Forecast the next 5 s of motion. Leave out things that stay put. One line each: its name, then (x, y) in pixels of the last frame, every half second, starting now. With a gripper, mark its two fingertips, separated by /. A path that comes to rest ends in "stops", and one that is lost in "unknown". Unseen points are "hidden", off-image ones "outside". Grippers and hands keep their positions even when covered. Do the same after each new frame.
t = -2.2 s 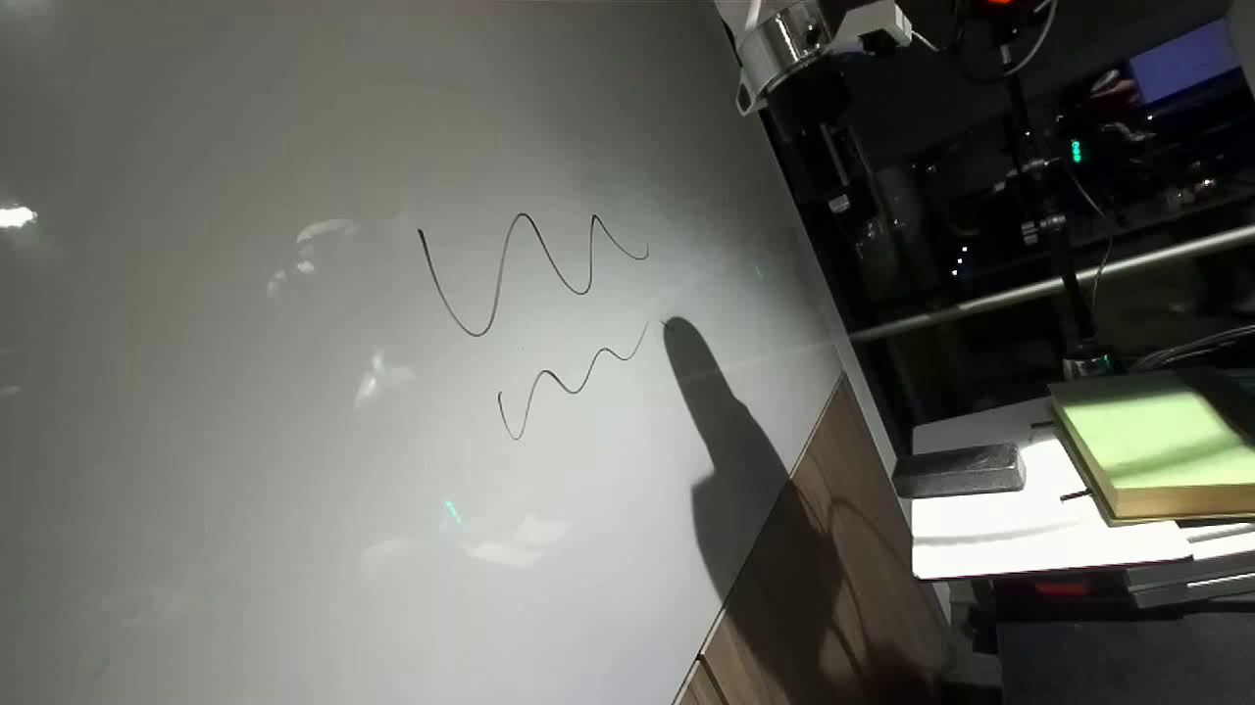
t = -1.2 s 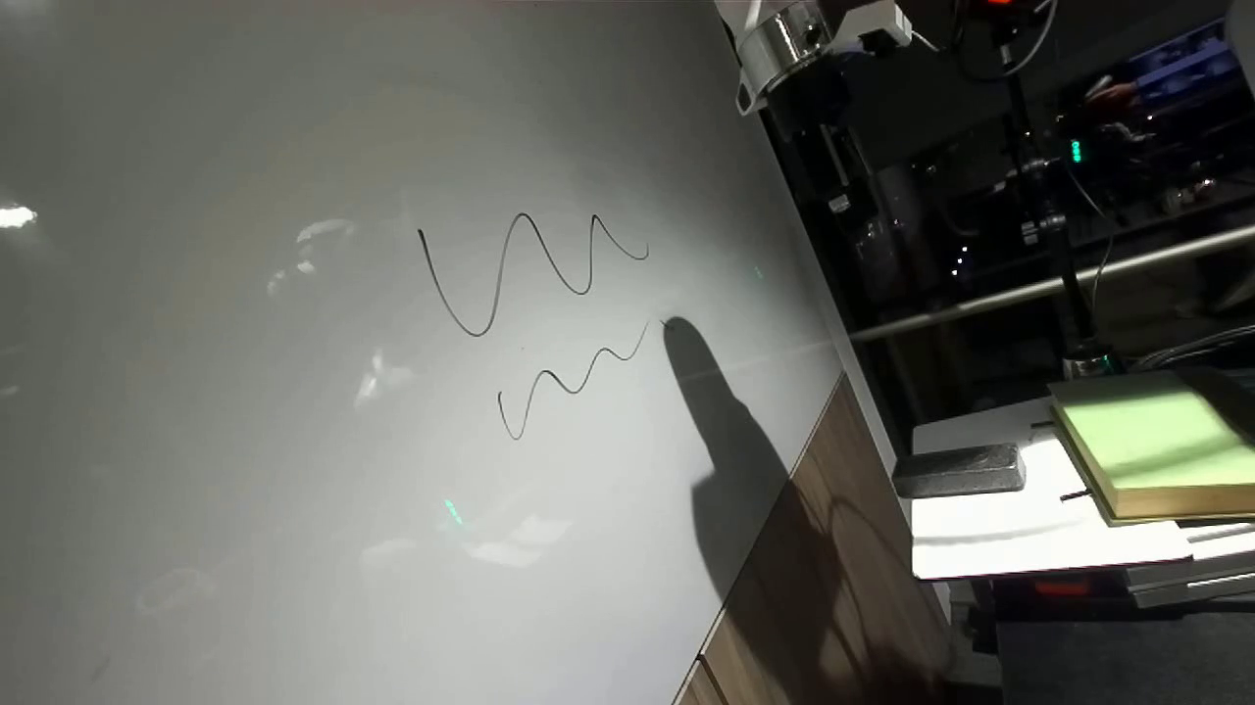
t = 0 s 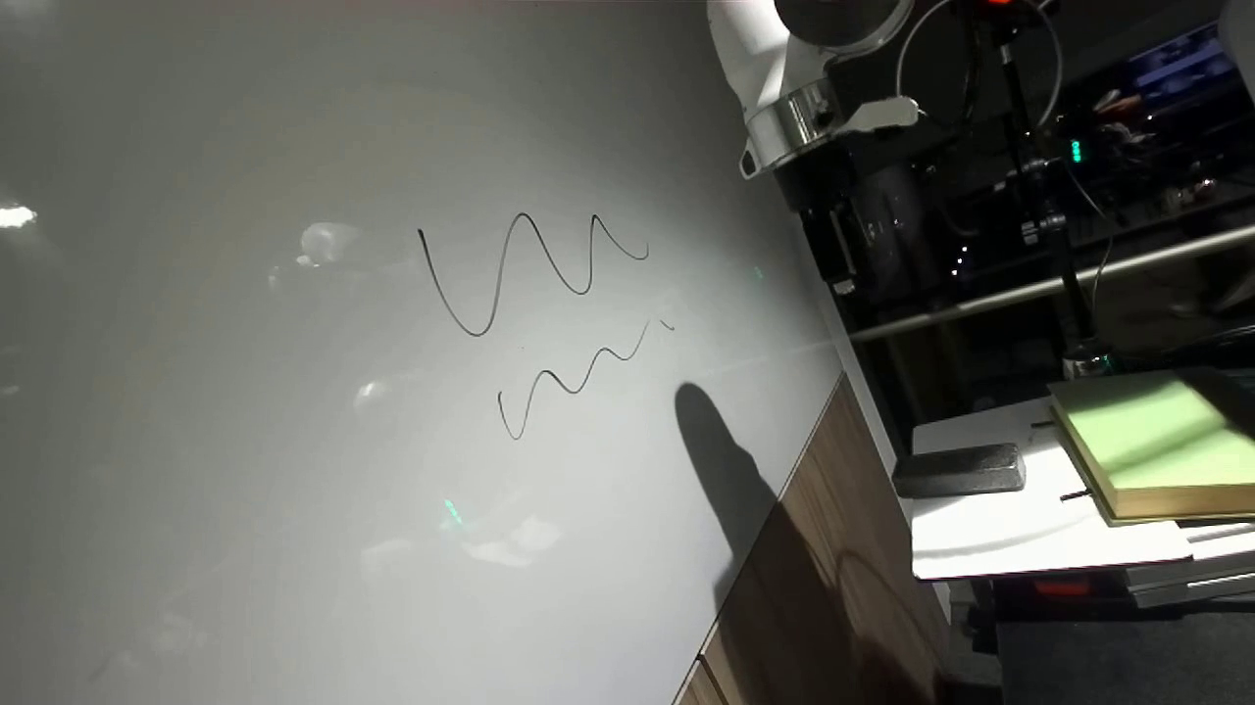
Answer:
black whiteboard eraser: (959, 470) (959, 470) (959, 470) (959, 470) (959, 470) (959, 469) (948, 465) (860, 422) (694, 336) (579, 287) (522, 281)
gripper: (868, 289)/(859, 311) (926, 357)/(917, 389) (949, 410)/(944, 448) (968, 430)/(966, 474) (968, 434)/(968, 480) (968, 440)/(969, 479) (970, 448)/(971, 476) (906, 417)/(907, 444) (740, 315)/(735, 338) (534, 235)/(517, 256) (438, 206)/(419, 233)

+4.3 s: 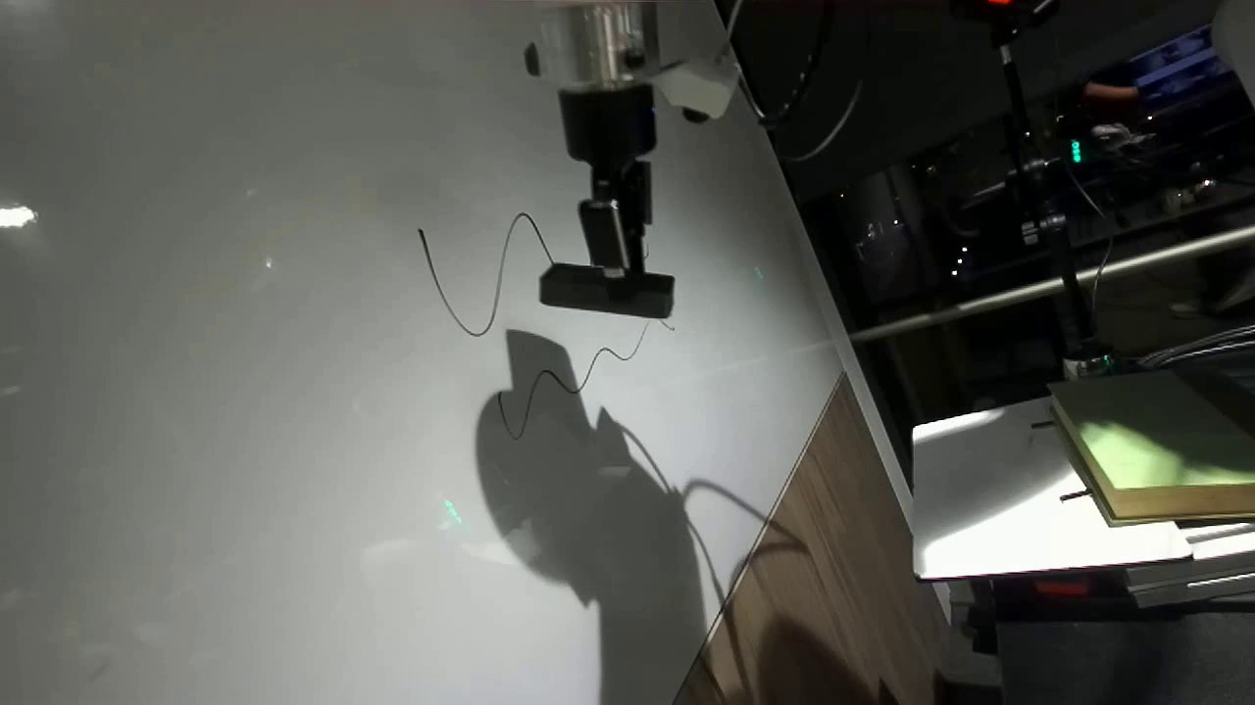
black whiteboard eraser: (606, 290) (549, 284) (491, 277) (456, 269) (420, 245) (419, 243) (459, 265) (504, 287) (481, 324) (458, 345) (481, 313)
gripper: (635, 274)/(625, 296) (443, 196)/(420, 219) (474, 249)/(461, 278) (490, 261)/(477, 289) (456, 222)/(438, 249) (422, 239)/(401, 268) (445, 248)/(425, 277) (539, 285)/(527, 312) (521, 307)/(507, 336) (486, 339)/(471, 372) (510, 311)/(498, 342)

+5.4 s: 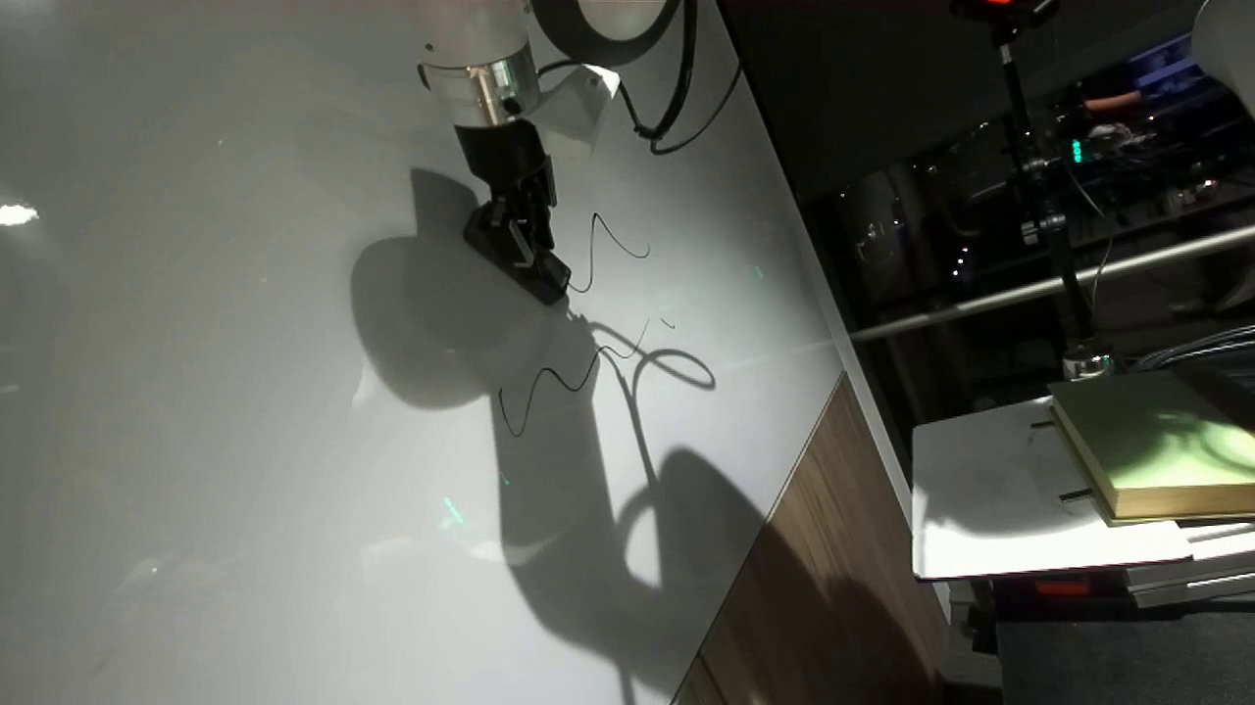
black whiteboard eraser: (518, 255) (556, 196) (576, 183) (591, 205) (585, 259) (566, 325) (575, 320) (605, 274) (638, 212) (650, 211) (648, 250)
gripper: (543, 248)/(532, 275) (583, 176)/(572, 199) (595, 176)/(584, 199) (615, 204)/(605, 227) (609, 244)/(600, 269) (586, 317)/(577, 346) (590, 316)/(583, 345) (623, 268)/(615, 293) (658, 199)/(650, 221) (666, 196)/(658, 217) (665, 246)/(658, 269)

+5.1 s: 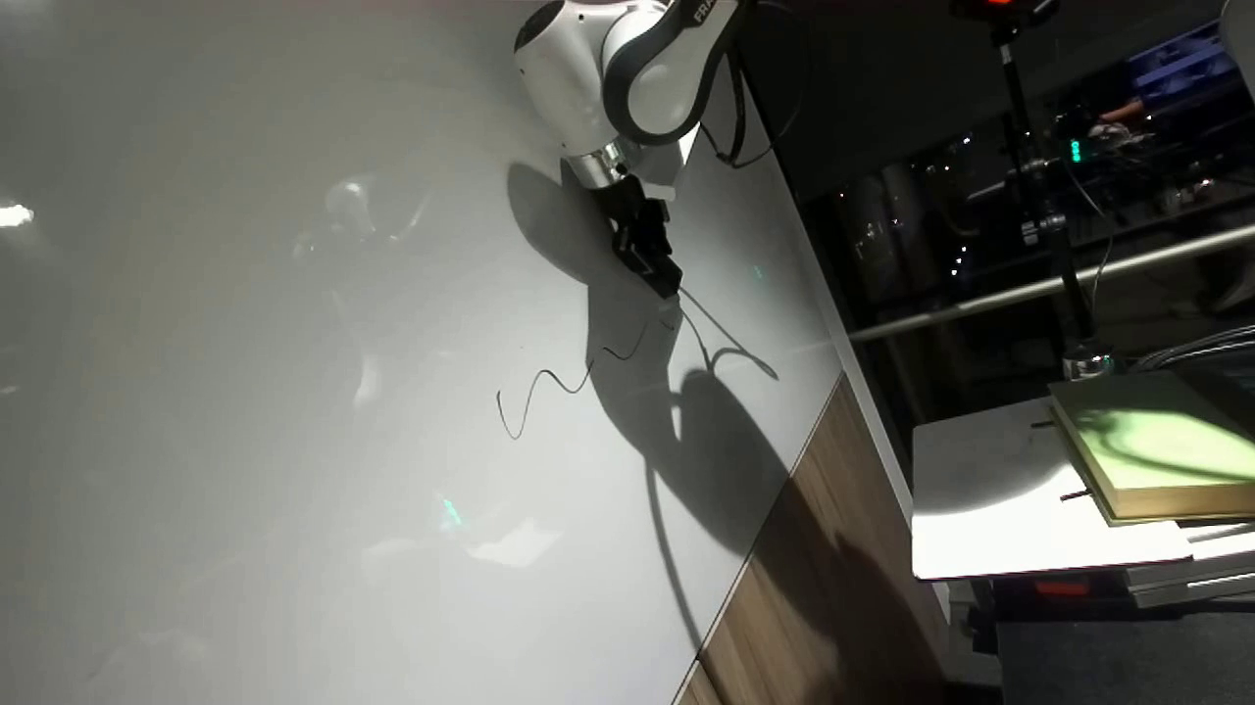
black whiteboard eraser: (647, 262) (623, 325) (596, 366) (537, 389) (494, 408) (480, 425) (506, 397) (570, 326) (659, 299) (685, 303) (627, 327)
gripper: (664, 255)/(656, 278) (643, 314)/(639, 339) (610, 371)/(607, 400) (563, 372)/(559, 404) (514, 392)/(508, 429) (508, 409)/(501, 446) (530, 384)/(526, 420) (590, 311)/(587, 340) (675, 288)/(670, 311) (704, 294)/(696, 315) (646, 320)/(637, 343)

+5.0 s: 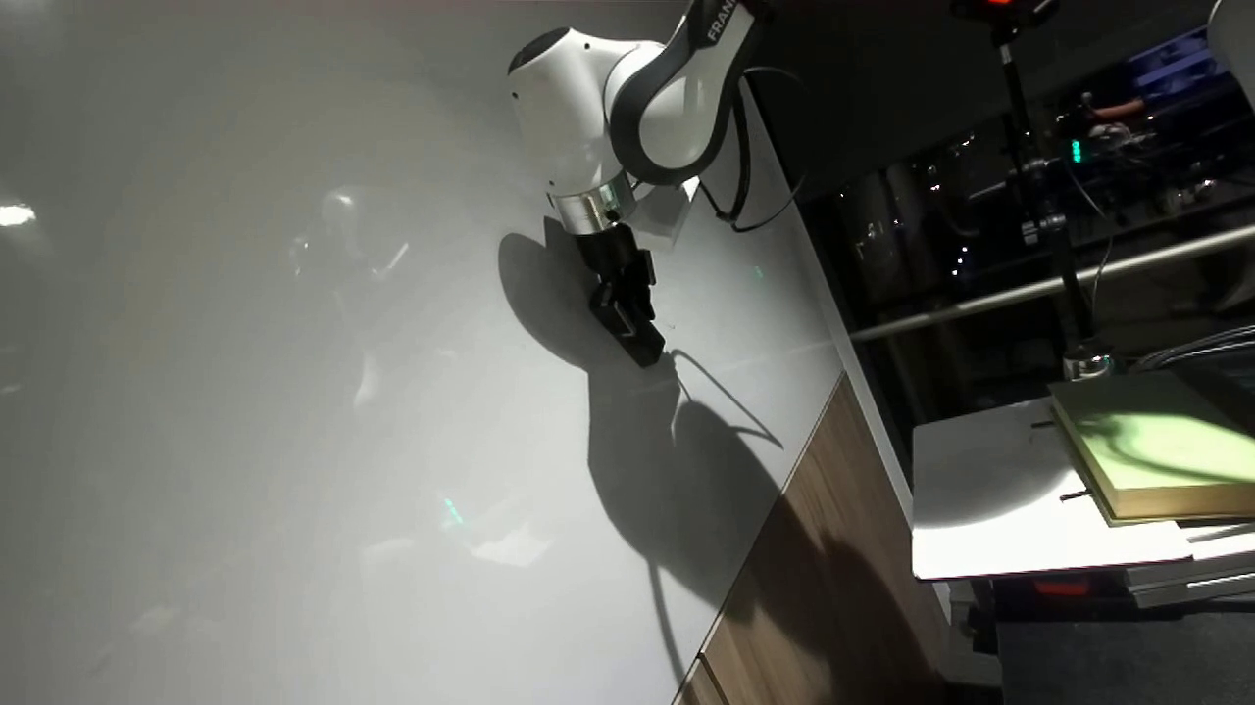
black whiteboard eraser: (627, 327) (639, 314) (664, 295) (675, 285) (665, 290) (648, 306) (628, 320) (612, 305) (617, 280) (631, 271) (645, 285)
gripper: (646, 320)/(637, 343) (649, 300)/(638, 328) (682, 271)/(668, 308) (684, 274)/(673, 304) (677, 279)/(668, 301) (660, 295)/(652, 318) (634, 314)/(627, 339) (614, 304)/(611, 331) (619, 269)/(618, 295) (631, 266)/(629, 290) (649, 273)/(647, 296)

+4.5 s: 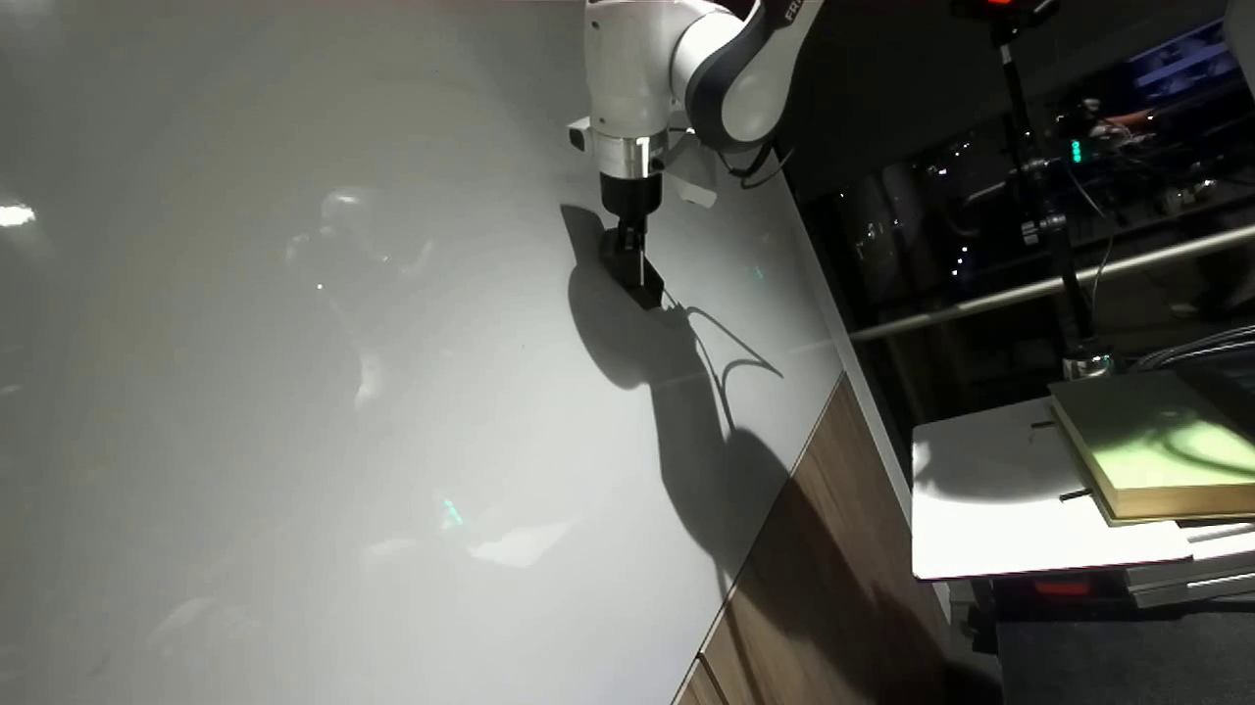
black whiteboard eraser: (631, 270) (646, 287) (661, 303) (662, 294) (654, 267) (646, 241) (643, 243) (641, 246) (645, 261) (655, 282) (663, 298)
gripper: (632, 267)/(631, 290) (650, 274)/(647, 296) (659, 292)/(655, 315) (673, 315)/(670, 338) (661, 271)/(657, 294) (650, 237)/(644, 260) (648, 242)/(640, 263) (647, 247)/(636, 265) (651, 264)/(636, 279) (659, 285)/(643, 298) (668, 303)/(653, 317)

